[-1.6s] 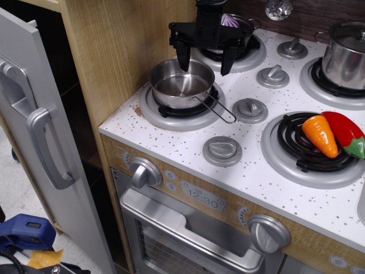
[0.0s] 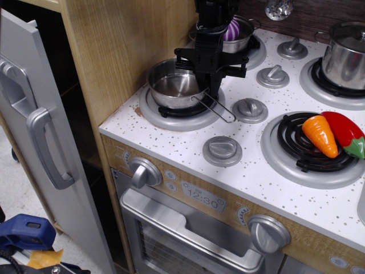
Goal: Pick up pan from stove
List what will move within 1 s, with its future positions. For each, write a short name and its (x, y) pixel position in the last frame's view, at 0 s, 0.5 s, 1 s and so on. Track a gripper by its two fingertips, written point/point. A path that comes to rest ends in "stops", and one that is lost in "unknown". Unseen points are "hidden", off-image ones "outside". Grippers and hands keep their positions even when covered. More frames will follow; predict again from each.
black robot gripper: (204, 94)/(213, 98) (202, 92)/(210, 96) (207, 83)/(215, 87)

